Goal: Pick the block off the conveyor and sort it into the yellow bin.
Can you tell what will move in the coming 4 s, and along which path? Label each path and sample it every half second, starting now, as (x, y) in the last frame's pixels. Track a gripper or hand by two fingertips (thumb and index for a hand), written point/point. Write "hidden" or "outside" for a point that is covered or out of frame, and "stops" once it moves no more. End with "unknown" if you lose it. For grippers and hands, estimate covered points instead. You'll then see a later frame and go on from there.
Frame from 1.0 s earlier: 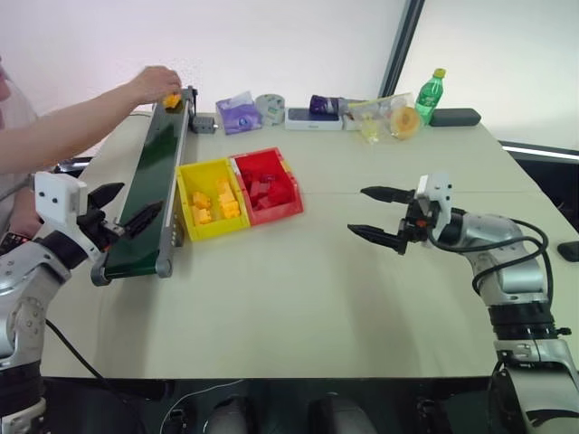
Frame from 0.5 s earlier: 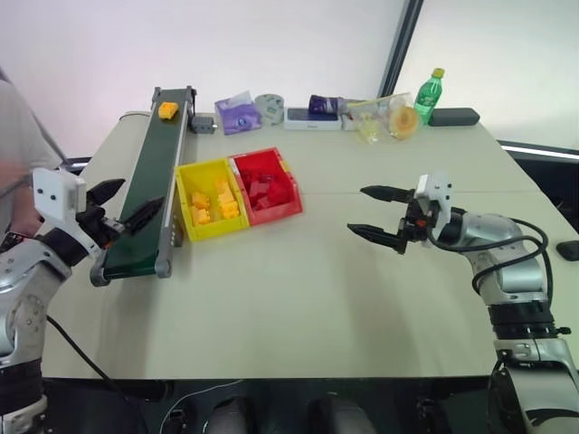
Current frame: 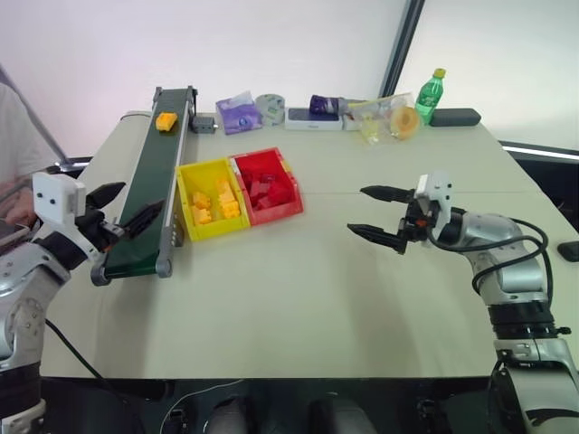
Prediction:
yellow-orange toy block: (166, 121) (163, 135) (157, 150) (156, 166) (151, 186) (145, 202) (142, 193) (145, 166) (191, 172)
left gripper: (126, 183)/(164, 201) (119, 182)/(158, 199) (109, 203)/(153, 213) (97, 220)/(142, 225) (100, 208)/(143, 213) (113, 202)/(146, 206) (131, 203)/(147, 206) (134, 179)/(151, 181) (183, 184)/(196, 185)
human hand: (22, 220)/(32, 219) (18, 222)/(29, 222) (10, 217)/(21, 220) (11, 222)/(21, 224) (6, 221)/(15, 227) (5, 222)/(13, 231) outside outside outside

